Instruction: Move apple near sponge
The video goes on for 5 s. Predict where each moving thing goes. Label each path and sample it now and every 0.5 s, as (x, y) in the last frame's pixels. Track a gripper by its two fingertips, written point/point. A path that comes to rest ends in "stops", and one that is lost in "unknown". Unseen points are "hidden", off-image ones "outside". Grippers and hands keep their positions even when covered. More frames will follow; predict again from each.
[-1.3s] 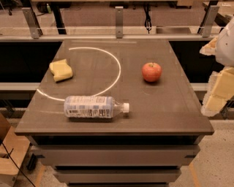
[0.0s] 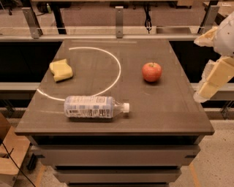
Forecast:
red apple: (152, 72) (152, 72) (152, 72) (152, 72) (152, 72) (152, 72) (151, 72) (149, 73) (149, 68) (148, 61) (148, 57)
robot gripper with yellow fingers: (198, 99)/(195, 42) (183, 94)/(186, 42) (169, 89)/(176, 43) (154, 85)/(165, 46) (143, 83)/(156, 50) (139, 83)/(153, 55) (138, 84)/(150, 60) (143, 79)/(150, 63) (144, 73)/(150, 59) (144, 66)/(150, 50) (143, 62)/(149, 46)

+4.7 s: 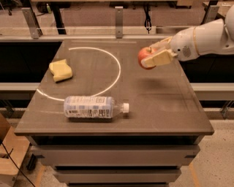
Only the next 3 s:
red apple: (148, 58) (143, 57) (128, 58) (101, 64) (84, 68) (75, 71) (75, 73)
robot gripper with yellow fingers: (143, 64)/(150, 47) (138, 63)/(144, 47) (123, 64)/(129, 47) (96, 69)/(101, 53) (80, 74)/(84, 58) (71, 77)/(75, 61) (71, 79)/(75, 63)

